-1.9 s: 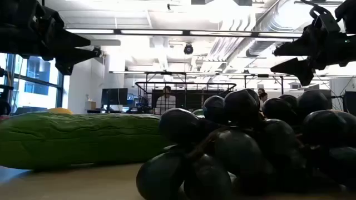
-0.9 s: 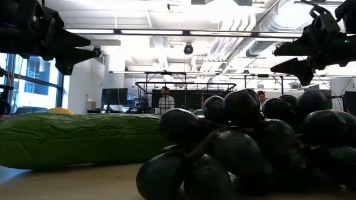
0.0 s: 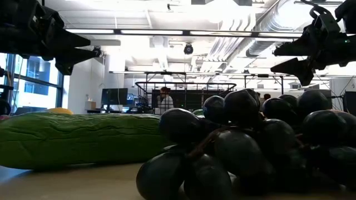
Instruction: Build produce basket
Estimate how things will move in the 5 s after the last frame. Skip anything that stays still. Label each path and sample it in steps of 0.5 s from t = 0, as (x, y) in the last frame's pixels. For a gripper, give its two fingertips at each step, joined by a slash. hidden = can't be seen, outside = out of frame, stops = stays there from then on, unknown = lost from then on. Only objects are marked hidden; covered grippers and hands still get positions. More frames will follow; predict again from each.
yellow lemon: (59, 123) (59, 123) (59, 123) (59, 123) (59, 123) (59, 123) (59, 123) (59, 123) (59, 123) (60, 122) (108, 80)
robot's left gripper: (96, 55)/(91, 45) (96, 55)/(91, 45) (96, 56)/(91, 44) (94, 40)/(87, 28) (89, 24)/(77, 10) (78, 38)/(56, 26) (79, 71)/(45, 64) (77, 106)/(38, 107) (74, 128)/(36, 135) (67, 131)/(49, 135) (112, 94)/(103, 92)

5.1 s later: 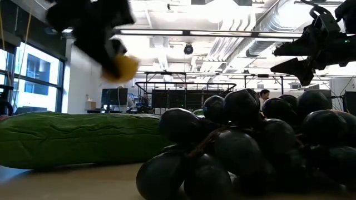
yellow lemon: (120, 69) (139, 67) (157, 65) (167, 68) (162, 81) (159, 88) hidden hidden hidden hidden hidden
robot's left gripper: (129, 79)/(124, 76) (167, 42)/(172, 38) (169, 50)/(176, 47) (165, 81)/(172, 80) (157, 89)/(164, 89) (158, 91)/(167, 89) (159, 88)/(170, 86) (165, 67)/(175, 64) (164, 54)/(173, 49) (158, 51)/(166, 43) (141, 41)/(149, 32)
robot's right gripper: (273, 56)/(270, 70) (273, 56)/(270, 70) (273, 56)/(270, 70) (273, 56)/(270, 70) (273, 55)/(270, 70) (273, 55)/(270, 70) (273, 54)/(271, 70) (275, 50)/(270, 74) (276, 50)/(270, 73) (274, 48)/(271, 76) (277, 20)/(270, 53)

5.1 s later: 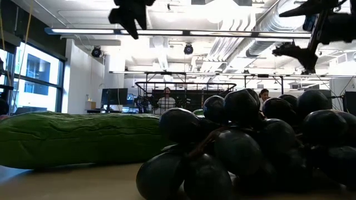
orange-brown oblong potato: hidden hidden hidden hidden (330, 121) (291, 86) (231, 38) (204, 47) (201, 80) (205, 87) (206, 90)
robot's left gripper: (136, 38)/(143, 31) (112, 44)/(119, 38) (105, 52)/(112, 48) (109, 52)/(115, 47) (109, 52)/(115, 47) (108, 53)/(115, 49) (109, 55)/(116, 51) stops
robot's right gripper: (277, 19)/(272, 51) (293, 53)/(298, 75) (317, 82)/(316, 98) (327, 113)/(322, 116) (330, 128)/(327, 125) (296, 90)/(295, 94) (223, 32)/(225, 39) (201, 53)/(206, 57) (201, 83)/(206, 86) (202, 88)/(208, 92) (204, 92)/(211, 96)

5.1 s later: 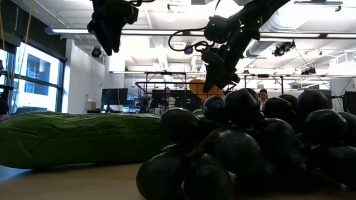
robot's left gripper: (110, 55)/(116, 53) (110, 57)/(115, 55) (108, 61)/(113, 60) (106, 63)/(109, 60) (89, 63)/(93, 56) (60, 79)/(68, 74) (52, 101)/(64, 97) (52, 113)/(66, 111) (44, 124)/(58, 126) (44, 128)/(51, 130) (91, 97)/(99, 95)
robot's right gripper: (205, 92)/(211, 96) (205, 92)/(211, 96) (206, 93)/(215, 97) (204, 89)/(215, 95) (207, 61)/(217, 69) (214, 44)/(222, 53) (220, 49)/(229, 57) stops

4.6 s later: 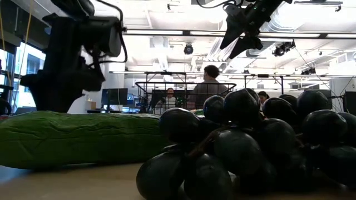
small red-orange fruit: hidden hidden hidden (155, 69) (156, 87) hidden hidden hidden hidden hidden hidden
robot's left gripper: (47, 125)/(55, 127) (102, 89)/(110, 86) (143, 63)/(149, 58) (157, 71)/(162, 68) (158, 94)/(162, 92) (157, 94)/(162, 92) (155, 79)/(160, 76) (153, 72)/(158, 68) stops
robot's right gripper: (221, 49)/(229, 58) (221, 50)/(229, 58) (222, 52)/(232, 59) (223, 53)/(235, 59) (224, 53)/(236, 59) (225, 54)/(238, 59) (231, 60)/(243, 63) (242, 68)/(251, 69) (257, 74)/(254, 72) (252, 72)/(252, 72) (259, 75)/(259, 73)

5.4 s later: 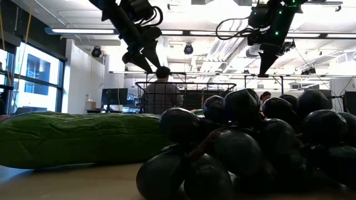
yellow oval potato: hidden hidden hidden hidden hidden hidden hidden hidden (243, 79) (218, 64) (208, 68)
robot's right gripper: (260, 76)/(262, 74) (266, 92)/(264, 90) (264, 100)/(260, 100) (268, 111)/(261, 109) (263, 111)/(254, 108) (267, 121)/(257, 116) (266, 122)/(260, 117) (263, 112)/(264, 109) (238, 73)/(244, 73) (212, 53)/(218, 57) (200, 73)/(207, 76)

